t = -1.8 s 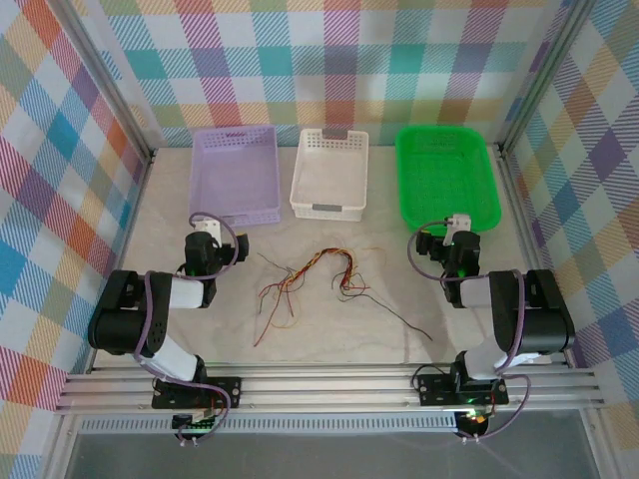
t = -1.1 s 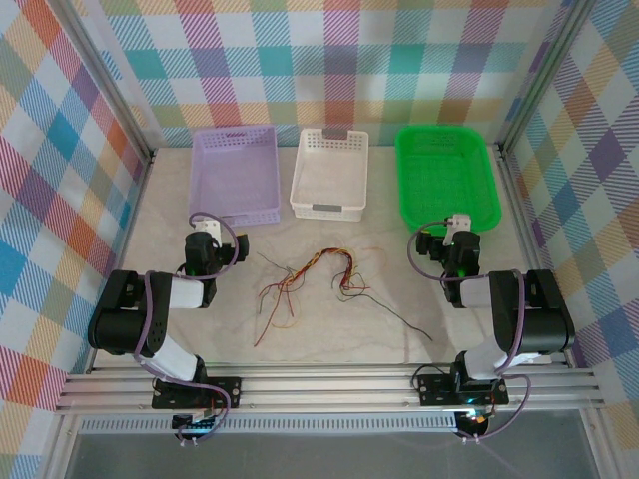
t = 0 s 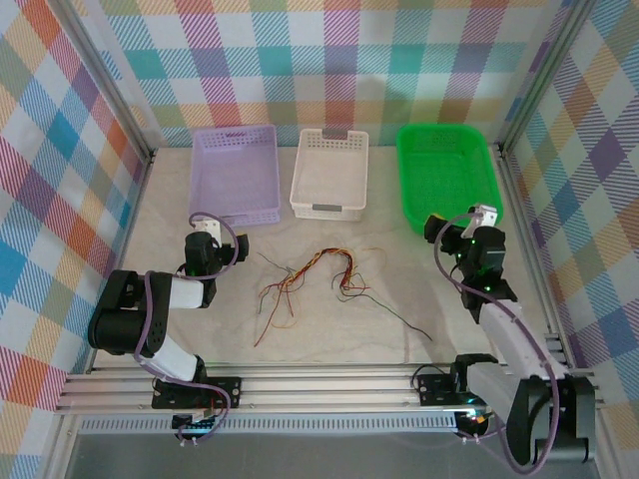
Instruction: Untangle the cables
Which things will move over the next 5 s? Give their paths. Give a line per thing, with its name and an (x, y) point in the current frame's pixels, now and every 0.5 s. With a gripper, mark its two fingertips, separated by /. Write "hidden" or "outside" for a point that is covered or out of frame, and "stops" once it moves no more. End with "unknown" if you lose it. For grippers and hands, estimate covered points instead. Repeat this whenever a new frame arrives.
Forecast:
multicoloured cable bundle: (316, 276) (316, 276) (316, 276) (316, 276) (316, 276) (316, 276) (316, 276) (316, 276) (314, 273) (307, 265) (305, 254)
red cable: (305, 273) (305, 273) (305, 273) (305, 273) (305, 273) (305, 273) (305, 273) (305, 273) (302, 271) (295, 265) (291, 259)
robot's left gripper: (207, 237)/(240, 235) (207, 237)/(240, 235) (200, 232)/(234, 229) (180, 217)/(214, 205) (179, 240)/(209, 219) (188, 257)/(220, 239) (195, 265)/(229, 249) (199, 265)/(233, 251) (205, 266)/(239, 254) (223, 262)/(255, 252) (244, 263)/(274, 256)
robot's right gripper: (436, 216)/(469, 224) (426, 216)/(452, 227) (378, 248)/(410, 249) (361, 255)/(394, 254) (347, 266)/(380, 262) (331, 268)/(365, 261) (340, 279)/(368, 272) (348, 279)/(360, 276) (350, 270)/(351, 270) (340, 250)/(341, 250) (328, 234)/(329, 234)

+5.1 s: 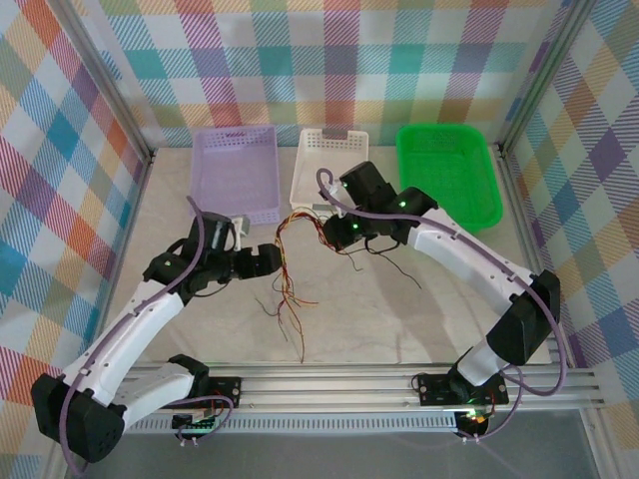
multicoloured cable bundle: (305, 251) (302, 253) (299, 255) (298, 260) (307, 270) (316, 271) (319, 272) (321, 275) (319, 278) (319, 281) (319, 283)
red cable: (291, 257) (289, 259) (287, 261) (288, 265) (301, 273) (311, 273) (314, 274) (314, 277) (313, 280) (313, 283) (313, 285)
robot's left gripper: (249, 264)/(279, 259) (259, 262)/(284, 260) (272, 264)/(276, 264) (280, 264)/(281, 264) (293, 271)/(294, 270) (305, 270)/(306, 270) (316, 268)/(317, 267) (316, 269)/(317, 269) (302, 270)/(310, 270) (302, 279)/(310, 280) (311, 276)/(314, 276)
robot's right gripper: (327, 233)/(328, 233) (323, 233)/(323, 233) (320, 235)/(321, 235) (321, 240)/(327, 238) (318, 239)/(326, 236) (306, 242)/(314, 243) (304, 244)/(311, 244) (309, 242)/(309, 242) (312, 242)/(312, 242) (310, 248)/(310, 248) (308, 250)/(308, 250)

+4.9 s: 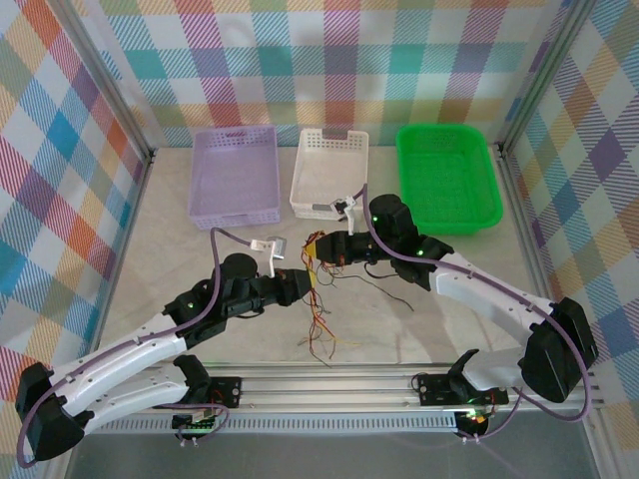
robot's left gripper: (309, 276)/(315, 276) (307, 280)/(307, 280) (303, 280)/(303, 280) (305, 281)/(305, 281) (305, 281)/(305, 281) (305, 281)/(305, 281) (302, 282)/(302, 282) (303, 286)/(303, 286) stops
robot's right gripper: (308, 250)/(308, 250) (310, 253)/(310, 253) (310, 260)/(316, 260) (304, 264)/(308, 263) (305, 271)/(309, 269) (305, 270)/(306, 270) (314, 261)/(314, 261) (309, 266)/(314, 263) (302, 268)/(306, 266) stops

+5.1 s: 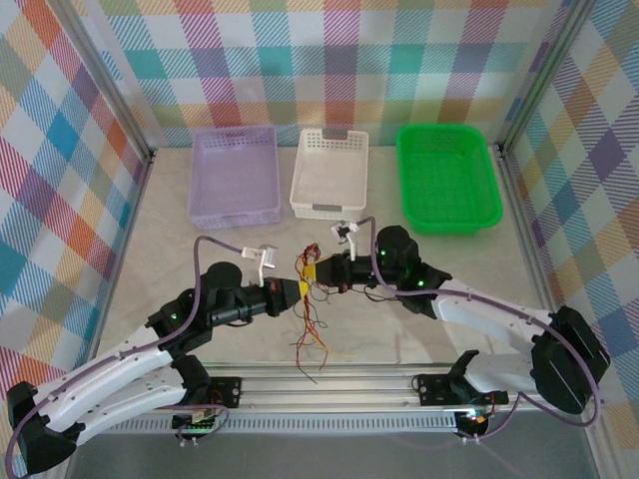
multicoloured cable bundle: (313, 291) (312, 291) (302, 291) (287, 276) (253, 274) (267, 267) (289, 261) (296, 261) (303, 261) (309, 261) (312, 262)
red cable: (308, 293) (307, 292) (322, 276) (365, 259) (412, 252) (429, 205) (437, 160) (433, 169) (430, 178) stops
robot's left gripper: (306, 286)/(306, 286) (302, 286)/(302, 286) (284, 281)/(284, 281) (253, 268)/(253, 268) (234, 257)/(234, 257) (256, 249)/(256, 249) (284, 238)/(284, 238) (301, 228)/(301, 228) (303, 234)/(303, 234) (302, 239)/(302, 239) (304, 243)/(304, 243)
robot's right gripper: (306, 270)/(306, 270) (322, 269)/(322, 269) (370, 252)/(370, 252) (412, 242)/(412, 242) (440, 235)/(440, 235) (455, 177)/(455, 177) (467, 116)/(467, 116) (459, 128)/(459, 128) (441, 176)/(441, 176) (437, 180)/(449, 183) (414, 168)/(431, 177)

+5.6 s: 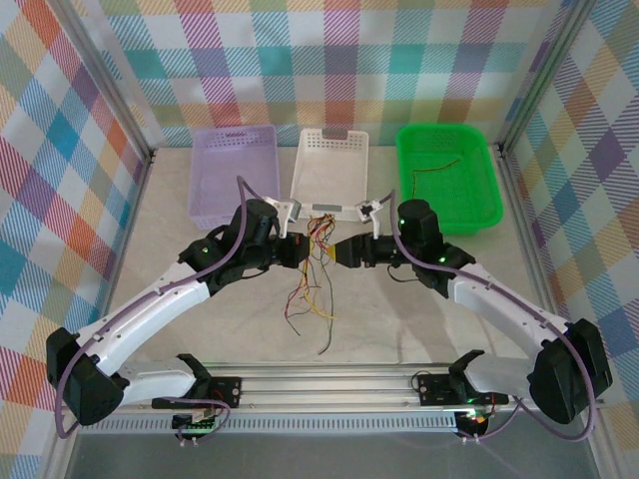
multicoloured cable bundle: (315, 264) (316, 263) (318, 261) (321, 258) (322, 259) (323, 257) (325, 261) (328, 263) (330, 264) (330, 266) (324, 269)
robot's left gripper: (309, 245)/(309, 245) (311, 245)/(311, 245) (310, 241)/(310, 241) (312, 239)/(312, 239) (307, 239)/(313, 238) (308, 238)/(313, 238) (310, 239)/(316, 239) (316, 239)/(320, 238) (320, 239)/(324, 239) stops
robot's right gripper: (328, 251)/(336, 248) (314, 253)/(321, 249) (313, 257)/(320, 252) (309, 260)/(314, 256) (315, 260)/(315, 260) (319, 258)/(319, 258) (318, 261)/(318, 261) (319, 260)/(319, 260) (322, 260)/(322, 260) (327, 260)/(329, 258) (331, 251)/(336, 248)

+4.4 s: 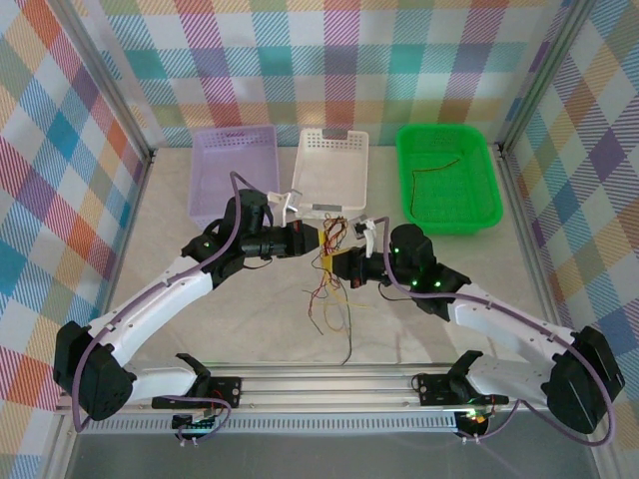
multicoloured cable bundle: (332, 265) (324, 269) (324, 270) (324, 270) (324, 270) (326, 270) (328, 273) (328, 274) (327, 275) (326, 273) (368, 233)
robot's left gripper: (323, 238)/(323, 238) (321, 242)/(321, 242) (321, 244)/(321, 244) (322, 244)/(322, 244) (322, 244)/(322, 244) (323, 244)/(323, 244) (325, 247)/(325, 247) (327, 253)/(327, 253) (328, 254)/(328, 254) (325, 255)/(325, 255) (307, 231)/(307, 231)
robot's right gripper: (325, 260)/(325, 260) (334, 250)/(339, 247) (324, 248)/(331, 246) (323, 246)/(329, 244) (325, 243)/(326, 243) (345, 232)/(345, 232) (342, 237)/(351, 235) (338, 229)/(348, 226) (332, 232)/(343, 230) (332, 233)/(332, 233) (403, 204)/(403, 204)

